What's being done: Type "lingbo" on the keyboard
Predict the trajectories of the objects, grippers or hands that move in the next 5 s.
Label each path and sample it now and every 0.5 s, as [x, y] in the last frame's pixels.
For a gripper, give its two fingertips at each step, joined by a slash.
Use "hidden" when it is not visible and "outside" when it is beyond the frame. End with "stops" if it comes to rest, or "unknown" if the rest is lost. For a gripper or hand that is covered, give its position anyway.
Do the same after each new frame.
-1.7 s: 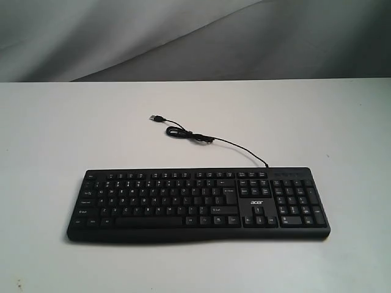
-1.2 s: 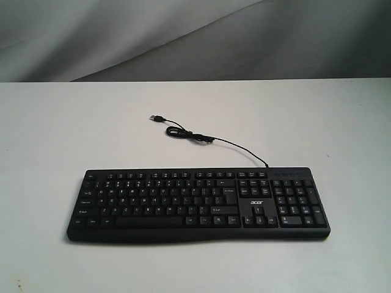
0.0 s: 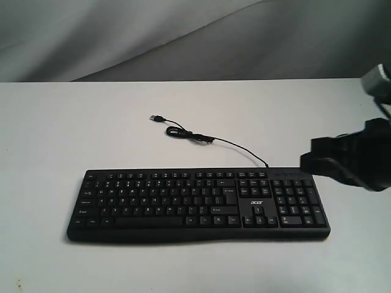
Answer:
robot's right gripper: [304, 162]/[304, 162] [212, 165]/[212, 165] [181, 190]/[181, 190] [180, 195]/[180, 195] [179, 192]/[179, 192] [180, 198]/[180, 198] [181, 195]/[181, 195] [174, 182]/[174, 182] [168, 189]/[168, 189] stops

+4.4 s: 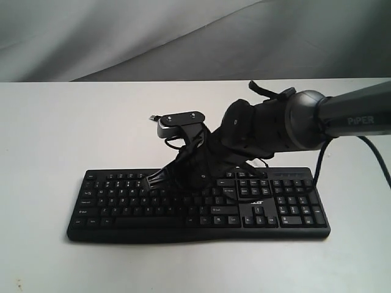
robot's right gripper: [168, 189]/[168, 189] [169, 189]/[169, 189] [169, 188]/[169, 188] [167, 186]/[167, 186] [144, 201]/[144, 201] [150, 206]/[150, 206] [151, 208]/[151, 208] [152, 208]/[152, 208] [153, 209]/[153, 209] [139, 191]/[139, 191] [137, 196]/[137, 196]

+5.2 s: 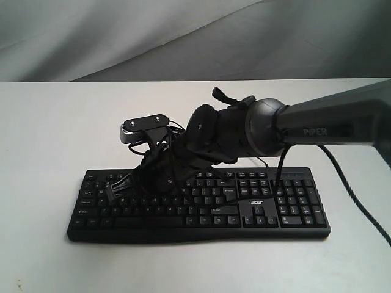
robot's right gripper: [134, 193]/[134, 193] [135, 199]/[135, 199] [135, 198]/[135, 198] [136, 199]/[136, 199] [134, 194]/[134, 194] [143, 202]/[143, 202] [139, 205]/[139, 205] [140, 209]/[140, 209] [139, 201]/[139, 201] [167, 183]/[167, 183] [178, 188]/[178, 188]

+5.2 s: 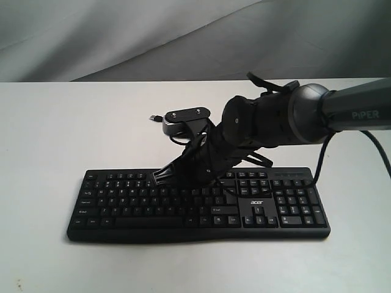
robot's right gripper: [178, 186]/[178, 186] [178, 189]/[178, 189] [178, 187]/[178, 187] [184, 144]/[184, 144] [225, 53]/[225, 53] outside outside outside outside stops

